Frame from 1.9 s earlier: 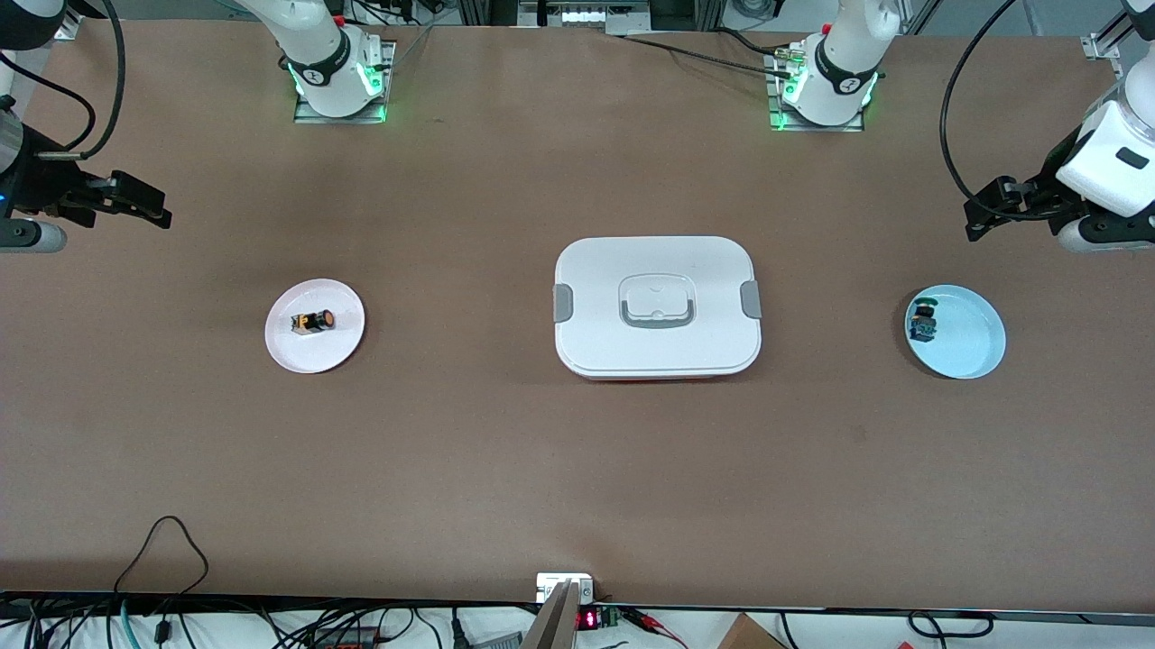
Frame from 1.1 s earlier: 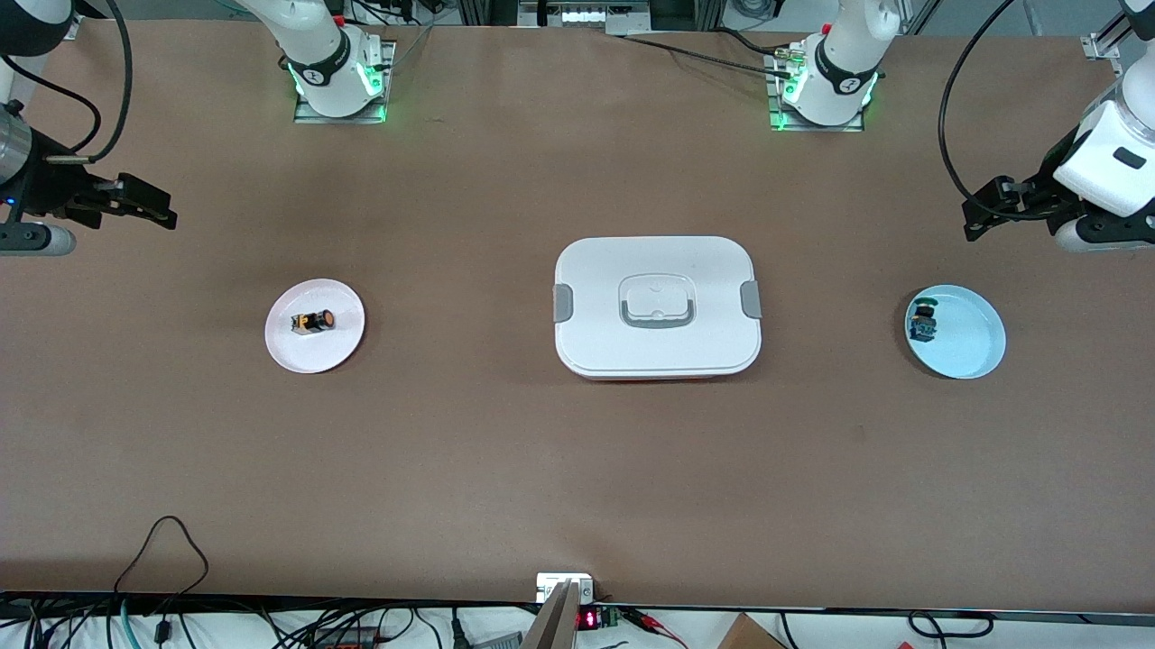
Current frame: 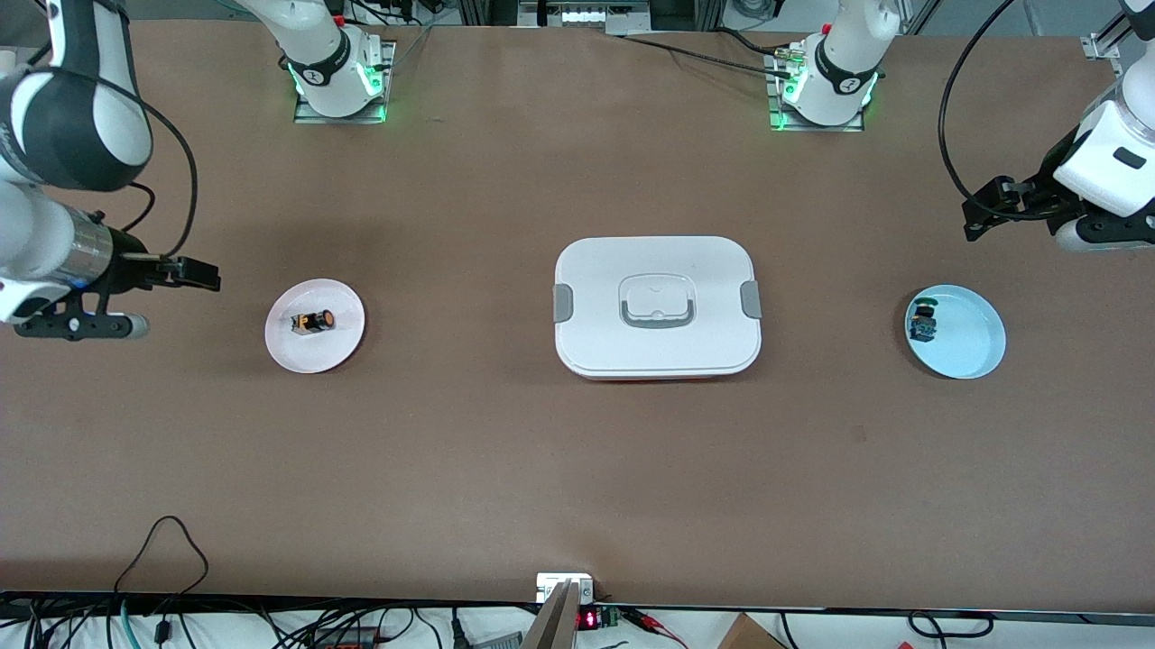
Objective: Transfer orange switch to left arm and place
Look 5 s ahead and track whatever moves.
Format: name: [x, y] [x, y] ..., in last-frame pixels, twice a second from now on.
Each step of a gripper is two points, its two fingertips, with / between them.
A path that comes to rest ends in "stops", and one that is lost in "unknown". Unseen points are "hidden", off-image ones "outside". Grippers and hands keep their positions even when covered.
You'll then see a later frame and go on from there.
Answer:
robot's left gripper: [970, 234]/[1046, 229] [970, 234]/[1046, 229] [969, 234]/[1045, 229] [966, 234]/[1041, 229] [958, 230]/[1034, 227] [960, 228]/[1036, 225] [953, 227]/[1029, 225] stops
robot's right gripper: [152, 283]/[214, 284] [190, 315]/[248, 315] [232, 319]/[284, 318] [254, 317]/[303, 317] [267, 323]/[313, 318] [276, 326]/[321, 320] [280, 326]/[325, 319] [282, 326]/[326, 320] [288, 328]/[332, 321] [291, 327]/[334, 320] [300, 325]/[332, 320]

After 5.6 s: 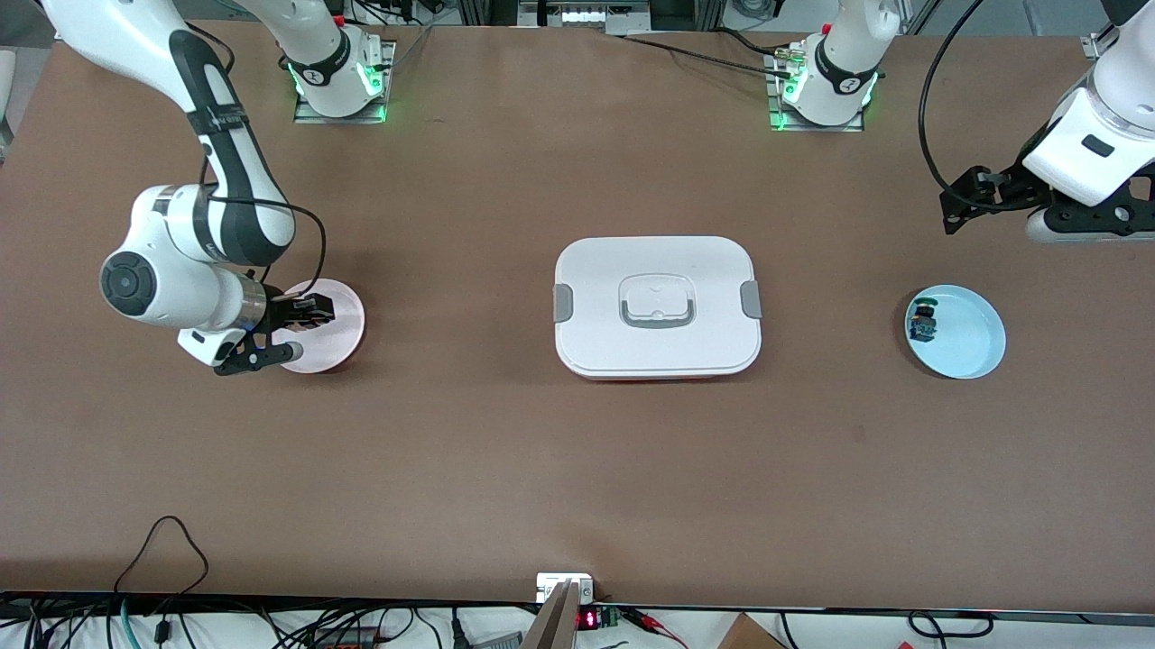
orange and black switch: [312, 317] [329, 308] [382, 301] [464, 269] [549, 245] [611, 231] [640, 224] [649, 222] stops
robot's left gripper: [950, 228]/[1027, 226] [951, 228]/[1028, 226] [949, 228]/[1025, 226] [933, 224]/[1004, 226] [873, 215]/[922, 220] [831, 210]/[849, 219] [748, 239]/[746, 257] [696, 232]/[698, 251] [641, 226]/[645, 243] stops
robot's right gripper: [293, 323]/[328, 315] [312, 325]/[348, 307] [378, 322]/[404, 288] [468, 295]/[474, 246] [565, 263]/[559, 211] [630, 256]/[628, 203] [655, 249]/[652, 197] [662, 249]/[660, 197] [662, 250]/[661, 197] [663, 252]/[662, 200] [658, 260]/[657, 190]

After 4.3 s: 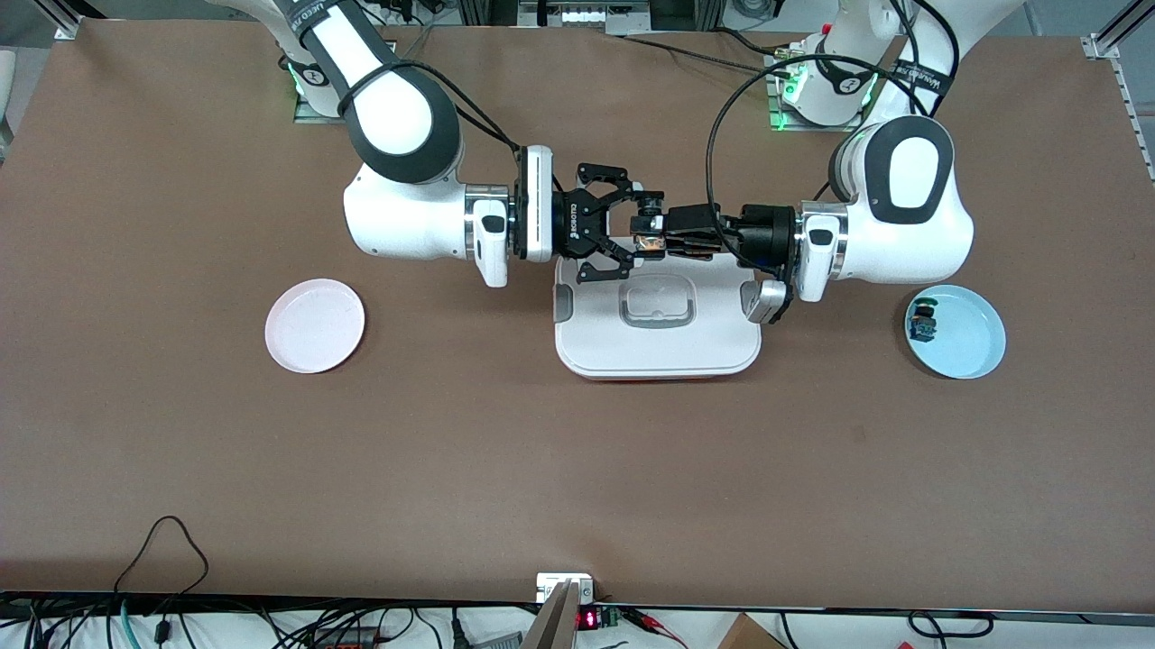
orange and black switch: [650, 225] [651, 229] [654, 233] [707, 246] [760, 260] hidden hidden hidden hidden hidden hidden
robot's left gripper: [635, 227]/[637, 236] [636, 228]/[637, 237] [640, 233]/[642, 242] [666, 230]/[670, 242] [746, 252]/[758, 266] [854, 271]/[868, 288] [933, 298]/[942, 315] [968, 306]/[975, 323] [967, 326]/[971, 342] [954, 326]/[958, 342] [957, 318]/[963, 357]
robot's right gripper: [663, 252]/[662, 200] [662, 255]/[660, 196] [643, 273]/[644, 203] [538, 306]/[539, 233] [498, 302]/[496, 231] [464, 290]/[473, 229] [389, 293]/[419, 253] [282, 270]/[337, 251] [141, 256]/[214, 252] [102, 249]/[168, 259] [107, 259]/[173, 264]

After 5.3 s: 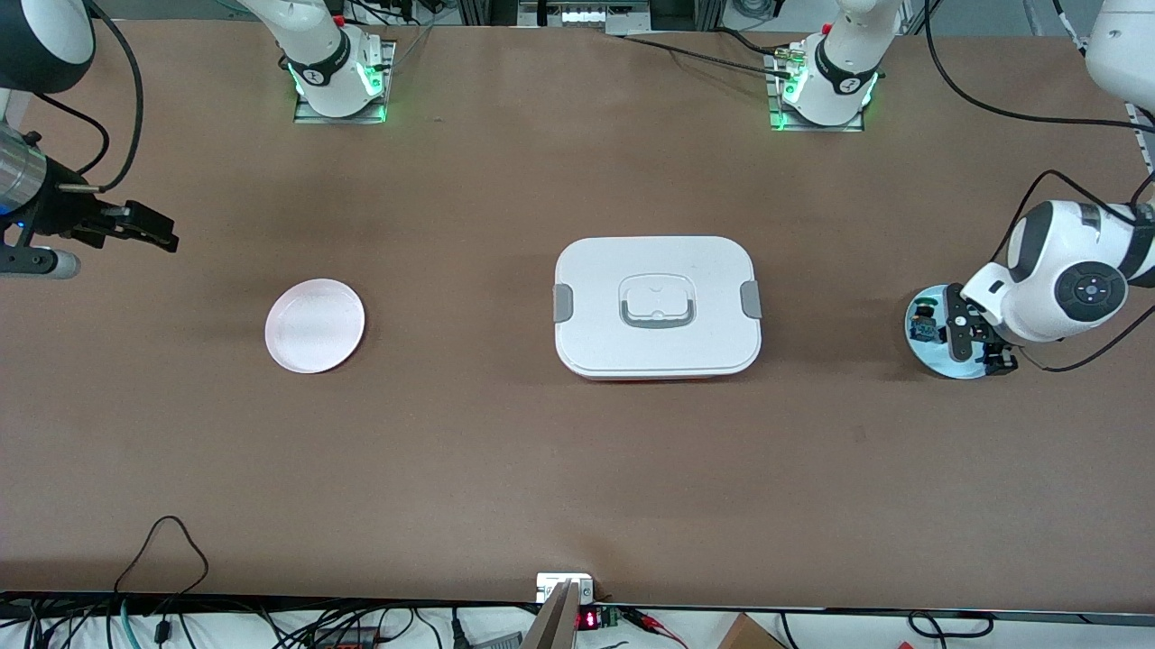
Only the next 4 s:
robot's left gripper: [975, 309]/[981, 356] [987, 271]/[1010, 317] [931, 260]/[977, 287] [935, 261]/[995, 280] [963, 237]/[1034, 248] [963, 239]/[1036, 246] [960, 252]/[1034, 261] [971, 258]/[1044, 265] [970, 257]/[1044, 265]

